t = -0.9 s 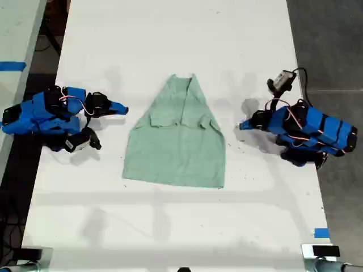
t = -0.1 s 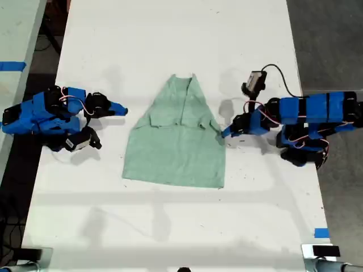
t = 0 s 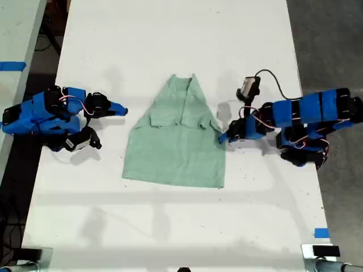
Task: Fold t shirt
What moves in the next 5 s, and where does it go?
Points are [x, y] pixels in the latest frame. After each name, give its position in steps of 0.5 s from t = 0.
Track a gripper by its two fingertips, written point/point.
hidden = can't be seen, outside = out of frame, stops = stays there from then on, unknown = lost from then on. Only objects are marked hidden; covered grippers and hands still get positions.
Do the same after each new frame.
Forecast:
robot's right gripper: [226, 137]/[232, 138] [225, 149]/[227, 149] [200, 139]/[202, 139] [204, 140]/[206, 140] [232, 136]/[232, 136] [241, 137]/[242, 137] stops

